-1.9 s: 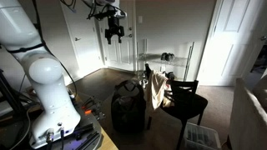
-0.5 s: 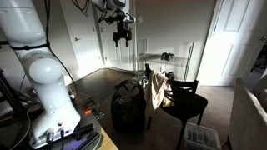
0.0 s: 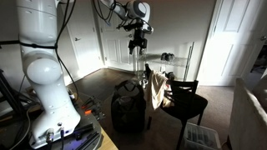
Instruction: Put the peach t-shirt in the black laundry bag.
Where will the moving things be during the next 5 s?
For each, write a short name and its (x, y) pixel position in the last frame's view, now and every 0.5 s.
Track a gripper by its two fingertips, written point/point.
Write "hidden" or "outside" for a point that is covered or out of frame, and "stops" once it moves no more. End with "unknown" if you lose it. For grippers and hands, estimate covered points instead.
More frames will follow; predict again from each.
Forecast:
gripper: (140, 54)/(132, 54) (147, 56)/(138, 56) (155, 64)/(147, 63) (154, 69)/(147, 67) (156, 70)/(149, 68) (157, 73)/(149, 71) (156, 74)/(149, 72) (153, 78)/(147, 75) (154, 75)/(149, 72) (154, 75)/(151, 73) (153, 75)/(152, 74)

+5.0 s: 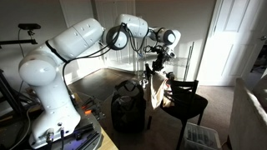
peach t-shirt: (159, 90) (156, 85) (154, 79) (148, 72) (135, 69) (130, 70) (132, 69) (133, 70) (132, 68) (124, 58) (118, 54)
gripper: (153, 75)/(152, 74) (154, 72)/(153, 72) (156, 61)/(155, 61) (145, 51)/(144, 51) (127, 50)/(126, 50) (122, 52)/(121, 52) (124, 50)/(123, 50) (130, 54)/(129, 54) (129, 53)/(128, 53) (123, 39)/(122, 39) (120, 33)/(119, 33)

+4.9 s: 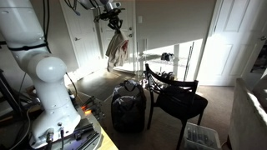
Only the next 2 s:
peach t-shirt: (118, 51) (122, 77) (126, 102) (128, 112) (128, 112)

